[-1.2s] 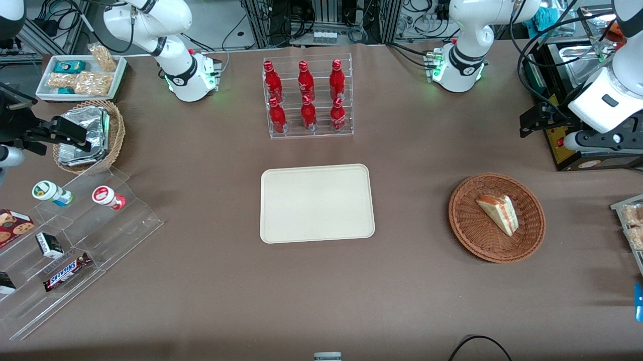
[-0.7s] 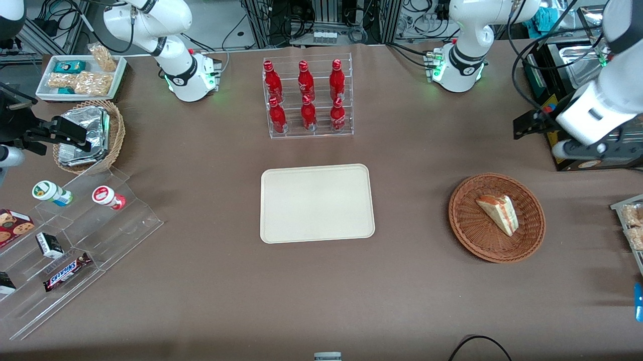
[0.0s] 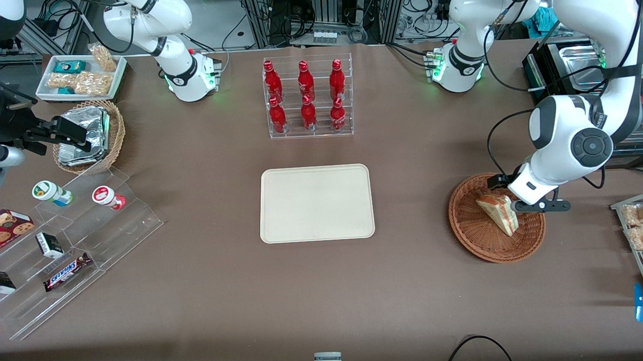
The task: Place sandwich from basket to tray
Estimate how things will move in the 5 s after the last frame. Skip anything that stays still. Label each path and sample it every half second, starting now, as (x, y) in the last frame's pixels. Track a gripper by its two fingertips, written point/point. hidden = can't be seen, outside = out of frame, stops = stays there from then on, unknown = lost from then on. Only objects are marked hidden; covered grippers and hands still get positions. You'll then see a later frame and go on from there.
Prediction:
wedge sandwich: (499, 213) (499, 213) (498, 211) (495, 207) (489, 203) (413, 204) (348, 205) (314, 203) stops
gripper: (493, 187)/(524, 187) (500, 204)/(522, 189) (493, 216)/(509, 197) (491, 210)/(499, 202) (486, 193)/(492, 191) (412, 189)/(417, 189) (341, 196)/(345, 195) (311, 192)/(315, 191) (308, 191)/(319, 190) (300, 189)/(328, 186) (346, 186)/(375, 177)

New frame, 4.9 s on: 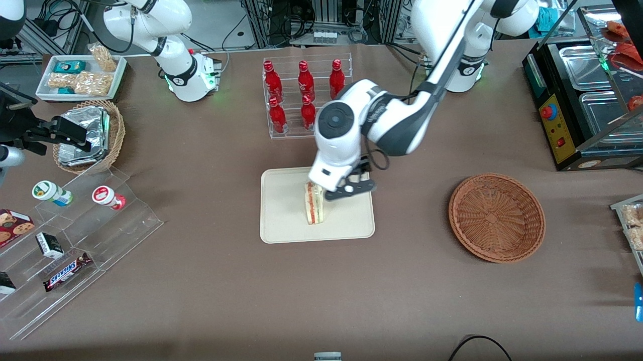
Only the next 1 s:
gripper: (330, 183)/(360, 176) (403, 190)/(435, 184) (486, 154)/(523, 157)

